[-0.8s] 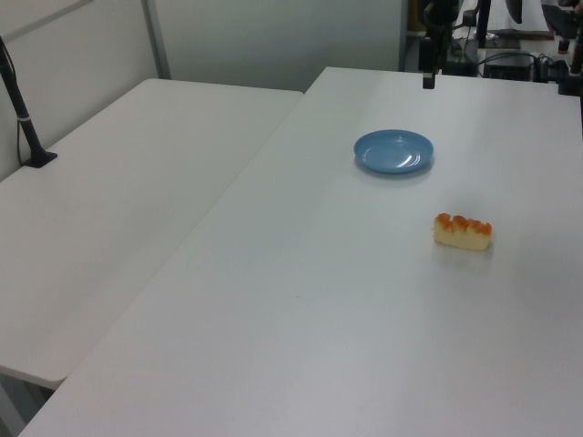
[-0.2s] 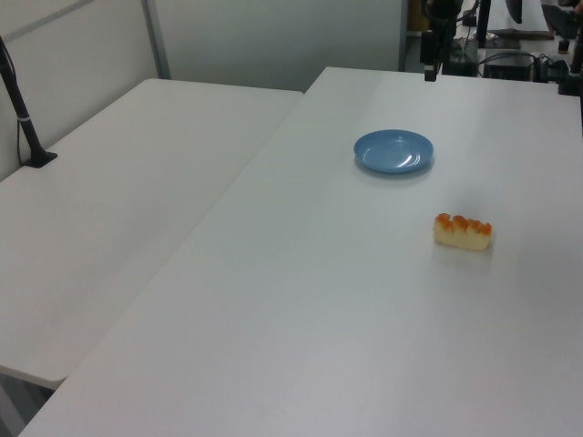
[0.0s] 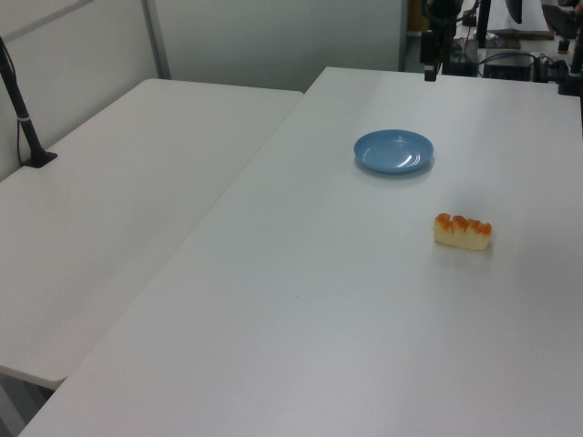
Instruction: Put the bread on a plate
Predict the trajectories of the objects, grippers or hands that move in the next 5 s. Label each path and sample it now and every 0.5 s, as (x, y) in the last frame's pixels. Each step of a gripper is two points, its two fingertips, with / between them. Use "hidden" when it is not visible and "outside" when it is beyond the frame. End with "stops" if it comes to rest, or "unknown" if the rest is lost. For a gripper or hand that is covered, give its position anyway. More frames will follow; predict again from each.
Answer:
bread roll: (462, 232) (462, 232) (462, 232) (462, 232) (462, 232) (462, 232) (461, 230) (453, 191) (441, 142) (418, 113) (401, 129)
gripper: (443, 64)/(430, 82) (442, 60)/(429, 78) (439, 70)/(427, 87) (442, 107)/(433, 126) (448, 154)/(441, 176) (467, 199)/(463, 225) (466, 219)/(463, 246) (461, 230)/(460, 235) (444, 127)/(443, 130) (417, 120)/(415, 123) (405, 131)/(402, 135)

